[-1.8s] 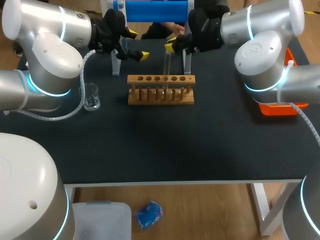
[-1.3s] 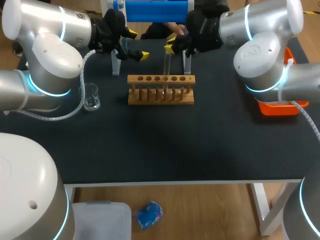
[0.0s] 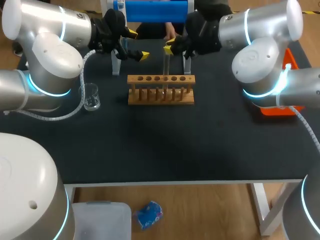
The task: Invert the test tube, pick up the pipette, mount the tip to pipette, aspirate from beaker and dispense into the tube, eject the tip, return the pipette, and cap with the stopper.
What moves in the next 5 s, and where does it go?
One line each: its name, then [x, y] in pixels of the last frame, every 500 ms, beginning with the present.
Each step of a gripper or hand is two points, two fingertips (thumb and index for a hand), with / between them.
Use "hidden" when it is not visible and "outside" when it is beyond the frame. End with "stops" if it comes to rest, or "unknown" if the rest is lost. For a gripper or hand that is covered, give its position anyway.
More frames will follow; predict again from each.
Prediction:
robot's right gripper: [163, 50]/[165, 47] [164, 47]/[166, 44] [164, 49]/[166, 46] [164, 46]/[166, 43] [164, 44]/[165, 41] [164, 44]/[166, 40] [164, 49]/[165, 46] [164, 47]/[166, 44] [164, 45]/[166, 42] [164, 42]/[166, 39] [164, 42]/[166, 39]

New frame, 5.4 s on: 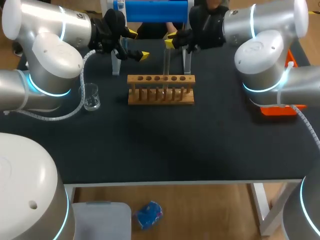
human hand on the left: [177, 33]/[173, 38] [177, 33]/[173, 38] [177, 33]/[173, 38] [178, 34]/[173, 38] [179, 34]/[174, 38] [180, 34]/[175, 38] [180, 33]/[175, 38] [179, 34]/[174, 39] [177, 32]/[173, 37] [169, 31]/[165, 36] [164, 30]/[160, 34]
robot's right gripper: [164, 42]/[166, 39] [164, 42]/[166, 39] [165, 43]/[167, 40] [164, 44]/[166, 41] [165, 48]/[166, 44] [164, 45]/[166, 42] [164, 45]/[165, 42] [163, 48]/[165, 45] [163, 50]/[165, 47] [163, 52]/[165, 49] [160, 53]/[167, 39]

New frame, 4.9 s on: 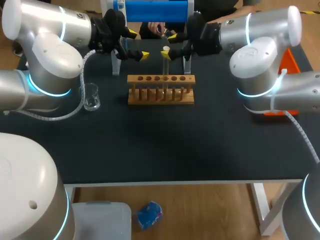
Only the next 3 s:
robot's right gripper: [161, 53]/[166, 42] [162, 50]/[168, 34] [166, 41]/[167, 38] [165, 41]/[165, 41] [163, 45]/[163, 45] [163, 47]/[163, 47] [164, 47]/[164, 47]

